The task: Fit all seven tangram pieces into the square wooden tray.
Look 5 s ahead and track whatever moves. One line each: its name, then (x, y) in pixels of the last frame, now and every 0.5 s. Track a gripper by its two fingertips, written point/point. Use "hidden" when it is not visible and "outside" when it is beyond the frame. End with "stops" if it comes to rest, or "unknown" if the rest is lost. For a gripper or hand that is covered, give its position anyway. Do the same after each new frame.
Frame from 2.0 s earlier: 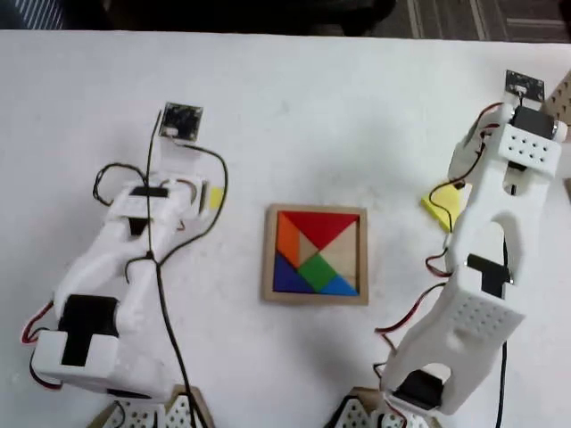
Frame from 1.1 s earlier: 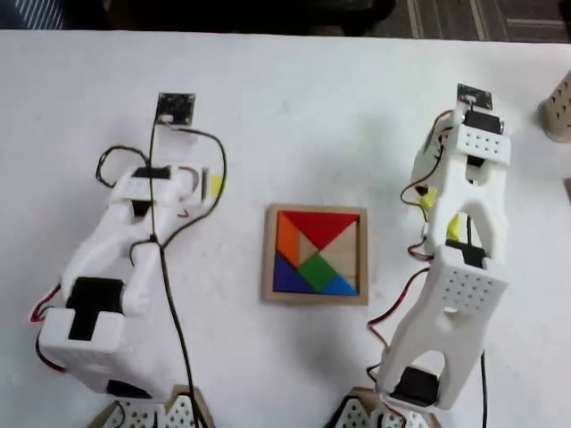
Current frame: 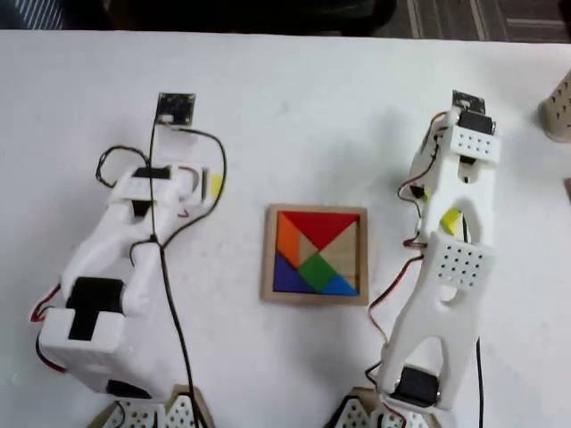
yellow triangle tangram piece: (449, 205) (449, 198) (449, 191) (446, 178) (442, 177) (434, 182) (427, 186) (427, 186) (424, 193) (408, 229) (408, 229)
right gripper: (418, 193)/(464, 193) (422, 193)/(464, 184) (425, 192)/(464, 175) (463, 172)/(480, 162) (461, 175)/(472, 165) (460, 193)/(477, 176) (461, 203)/(483, 182) (453, 182)/(474, 166) (441, 186)/(457, 170) (435, 215)/(456, 189) (447, 240)/(467, 210)

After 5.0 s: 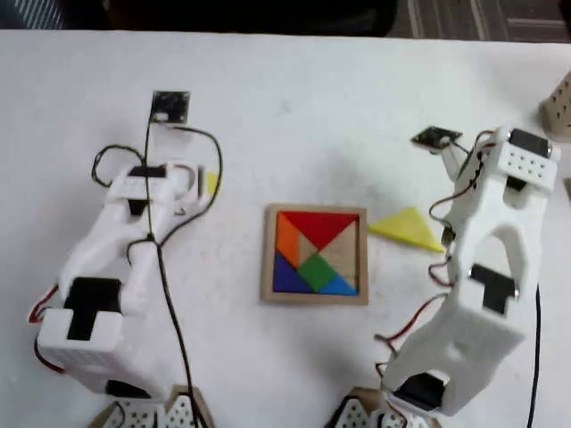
yellow triangle tangram piece: (408, 229) (408, 229) (408, 229) (408, 229) (408, 229) (408, 229) (408, 229) (407, 232) (405, 241) stops
right gripper: (447, 240)/(467, 210) (428, 247)/(437, 208) (414, 248)/(420, 208) (407, 252)/(416, 209) (406, 254)/(415, 210) (405, 251)/(415, 210) (405, 243)/(415, 210) (404, 241)/(416, 210) (405, 242)/(421, 213) (404, 244)/(423, 216) (403, 251)/(423, 222)

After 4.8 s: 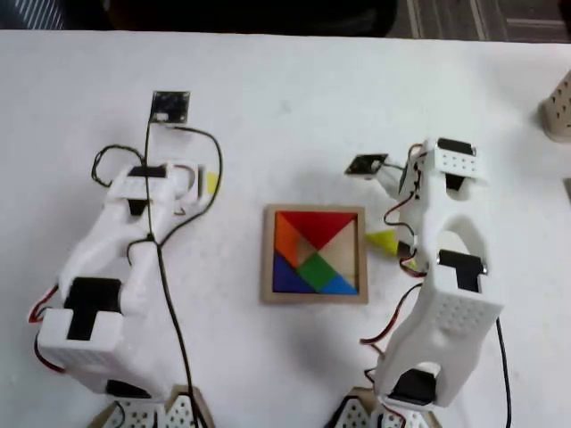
right gripper: (403, 251)/(423, 221) (401, 252)/(423, 223) (403, 248)/(427, 223) (403, 248)/(427, 223) (399, 252)/(424, 226) (397, 254)/(421, 227) (401, 252)/(423, 227) (402, 252)/(423, 226) (404, 256)/(423, 226) (405, 262)/(423, 225) (412, 257)/(426, 221)

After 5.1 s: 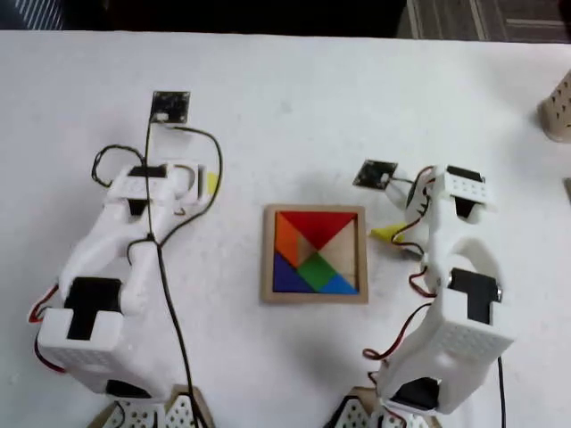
yellow triangle tangram piece: (410, 235) (410, 235) (410, 235) (416, 233) (422, 231) (427, 229) (439, 238) (445, 249) (449, 248) (460, 243) (463, 245)
right gripper: (413, 256)/(426, 220) (411, 256)/(426, 218) (410, 254)/(425, 218) (411, 249)/(428, 216) (411, 244)/(431, 214) (411, 239)/(434, 212) (418, 248)/(446, 221) (429, 266)/(458, 235) (435, 264)/(463, 236) (440, 254)/(470, 232) (441, 259)/(472, 235)

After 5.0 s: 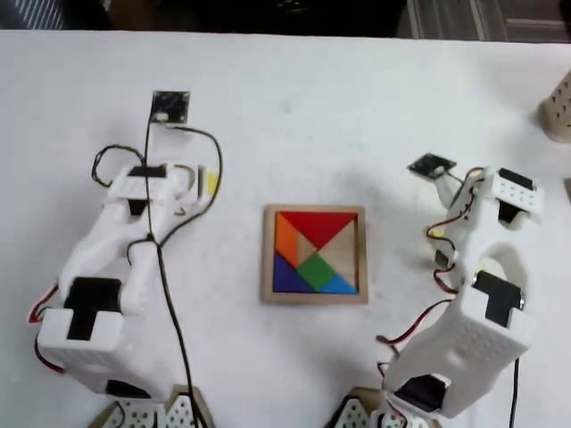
yellow triangle tangram piece: (463, 245) (463, 245) (463, 245) (463, 245) (465, 245) (469, 245) (471, 249) (471, 257) (469, 265) stops
right gripper: (441, 259)/(472, 235) (441, 258)/(475, 236) (441, 256)/(477, 237) (440, 255)/(478, 237) (442, 256)/(482, 239) (446, 255)/(486, 240) (446, 258)/(488, 245) (441, 264)/(488, 256) (443, 267)/(490, 264) (444, 267)/(491, 268) (447, 266)/(492, 268)

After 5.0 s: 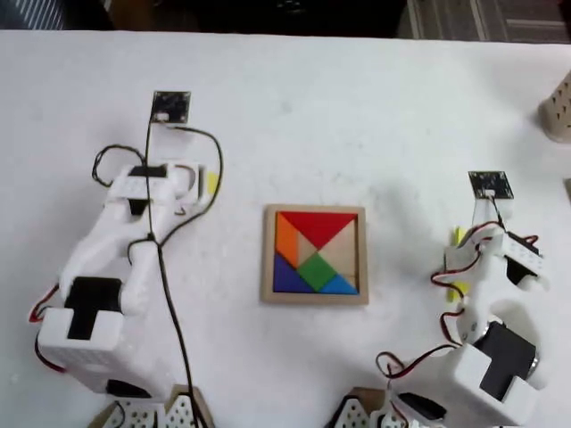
yellow triangle tangram piece: (469, 266) (486, 277) (509, 292) (527, 313) (528, 331) (523, 348) (514, 353) (506, 338) (498, 319) stops
right gripper: (447, 266)/(492, 268) (466, 272)/(506, 279) (487, 283)/(527, 288) (510, 304)/(544, 301) (523, 324)/(551, 311) (530, 351)/(553, 338) (532, 367)/(553, 355) (523, 343)/(544, 327) (505, 316)/(527, 297) (507, 329)/(529, 311) (508, 336)/(530, 320)

